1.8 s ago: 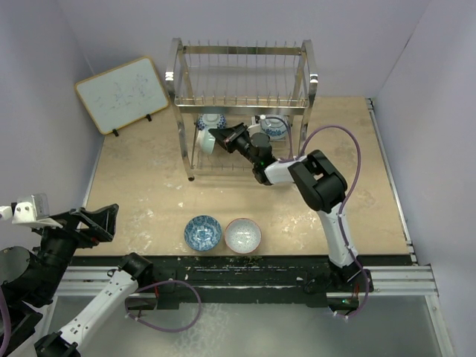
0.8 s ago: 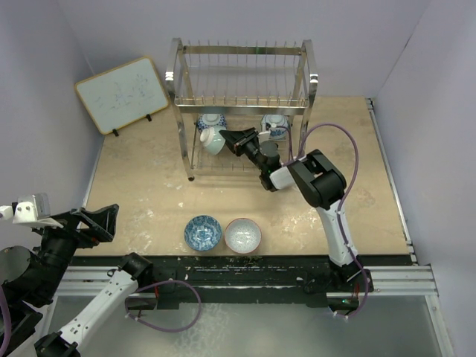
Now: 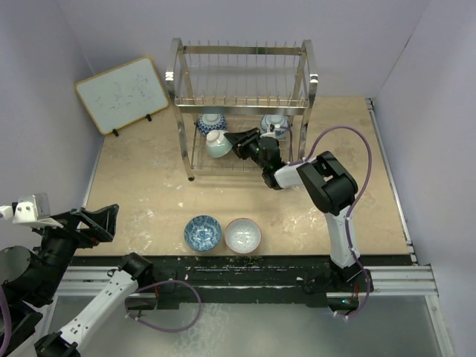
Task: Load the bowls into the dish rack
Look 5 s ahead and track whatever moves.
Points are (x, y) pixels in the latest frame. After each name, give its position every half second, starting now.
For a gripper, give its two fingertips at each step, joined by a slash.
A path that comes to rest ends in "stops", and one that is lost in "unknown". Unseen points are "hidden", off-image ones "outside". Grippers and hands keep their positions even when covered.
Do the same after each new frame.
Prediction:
pale green bowl: (219, 144) (220, 147) (222, 149) (221, 149) (221, 149) (223, 147) (231, 140) (241, 130) (243, 128) stops
robot's left gripper: (84, 207)/(115, 205) (85, 207)/(116, 205) (86, 208)/(118, 205) (87, 208)/(118, 205) (90, 208)/(121, 205) (89, 209)/(121, 206) (89, 210)/(120, 207) (91, 210)/(123, 207) (93, 209)/(124, 205) (98, 207)/(129, 204) (105, 208)/(135, 205)
robot's right gripper: (226, 134)/(228, 140) (229, 137)/(234, 145) (233, 134)/(243, 145) (220, 134)/(235, 141) (205, 147)/(219, 150) (201, 150)/(215, 152) (215, 136)/(228, 140) (223, 123)/(237, 125) (223, 132)/(237, 133) (214, 178)/(229, 175) (218, 225)/(233, 214)

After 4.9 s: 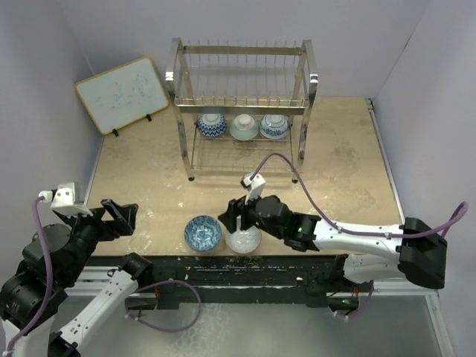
grey bowl with red rim: (242, 236) (245, 235) (248, 234) (250, 233) (236, 200) (216, 175) (205, 167) (205, 151) (206, 142) (206, 137) (206, 142)
robot's left gripper: (105, 207)/(135, 204) (104, 209)/(134, 206) (104, 209)/(134, 206) (103, 210)/(133, 207) (100, 209)/(129, 206) (93, 208)/(123, 206) (87, 208)/(117, 206) stops
robot's right gripper: (218, 217)/(233, 208) (223, 251)/(238, 238) (231, 250)/(238, 244) (237, 242)/(237, 242) (224, 204)/(224, 204) (210, 176)/(210, 176) (204, 164)/(204, 164) (211, 127)/(211, 127) (209, 126)/(209, 126) (207, 129)/(207, 129) (205, 133)/(205, 133)

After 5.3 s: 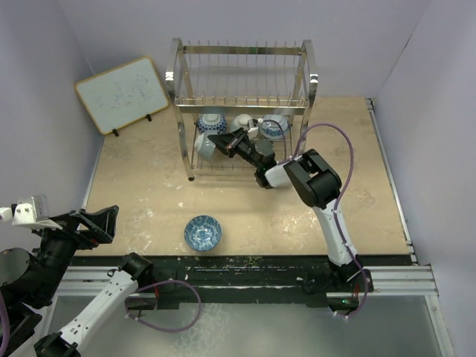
grey bowl with red rim: (206, 145) (213, 149) (217, 151) (220, 152) (220, 152) (220, 152) (221, 151) (227, 145) (234, 138) (230, 139) (228, 141)
robot's right gripper: (210, 137)/(210, 137) (222, 140)/(223, 143) (228, 141)/(231, 145) (232, 140)/(243, 148) (210, 139)/(227, 142) (214, 145)/(235, 144) (215, 145)/(235, 145) (235, 138)/(254, 144) (241, 135)/(259, 142) (231, 137)/(250, 141) (230, 138)/(243, 139)

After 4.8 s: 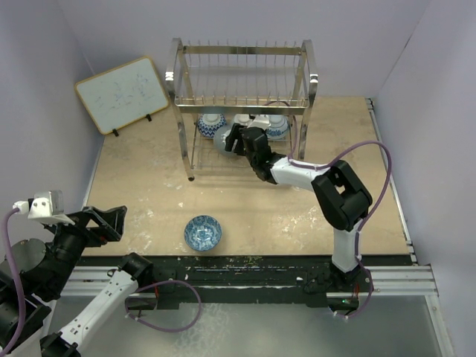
grey bowl with red rim: (228, 141) (228, 141) (226, 144) (233, 149) (245, 148) (261, 150) (275, 151) (274, 152) hidden (272, 158) (272, 158)
robot's right gripper: (229, 139)/(245, 141) (229, 137)/(241, 138) (227, 141)/(238, 141) (233, 144)/(244, 143) (244, 140)/(256, 141) (264, 138)/(275, 140) (274, 140)/(285, 143) (268, 138)/(286, 143) (255, 137)/(276, 141) (233, 170)/(254, 169) (230, 180)/(250, 175)

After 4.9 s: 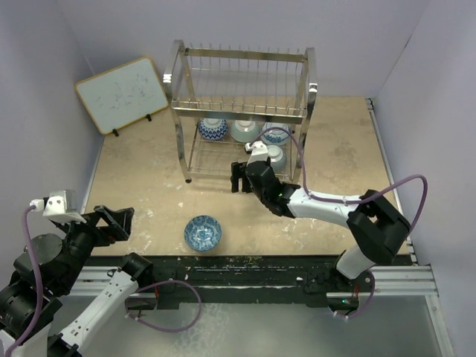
dotted bowl with blue floral interior: (202, 233) (202, 233) (203, 233) (204, 233) hidden (193, 210) (193, 186) (198, 153) (203, 146) stops
robot's left gripper: (101, 211)/(131, 208) (102, 210)/(131, 207) (92, 210)/(122, 206) (87, 214)/(116, 210) (86, 216)/(116, 211) (84, 216)/(114, 212) (73, 215)/(104, 211) (71, 215)/(102, 211) (70, 215)/(100, 211) (68, 216)/(99, 212) (66, 216)/(97, 212)
robot's right gripper: (231, 178)/(251, 174) (212, 211)/(230, 199) (189, 249)/(203, 229) (189, 257)/(198, 243) (193, 246)/(194, 244) (183, 225)/(184, 224) (188, 184)/(188, 184) (197, 148)/(197, 148) (204, 135)/(204, 136) stops

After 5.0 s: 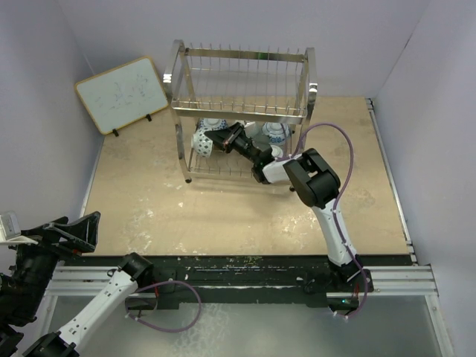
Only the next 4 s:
dotted bowl with blue floral interior: (202, 143) (204, 149) (208, 152) (212, 153) (220, 155) (221, 155) (221, 160) stops
robot's left gripper: (66, 216)/(97, 212) (65, 217)/(95, 212) (65, 217)/(95, 212) (66, 217)/(97, 213) (68, 217)/(99, 212) (80, 210)/(111, 205) (101, 200)/(131, 197) (111, 197)/(141, 195) (121, 197)/(150, 195)
robot's right gripper: (204, 134)/(204, 134) (208, 137)/(208, 139) (216, 139)/(218, 144) (225, 129)/(230, 135) (229, 138)/(236, 143) (211, 160)/(228, 161) (232, 198)/(255, 192) (241, 207)/(264, 199) (252, 214)/(275, 207)

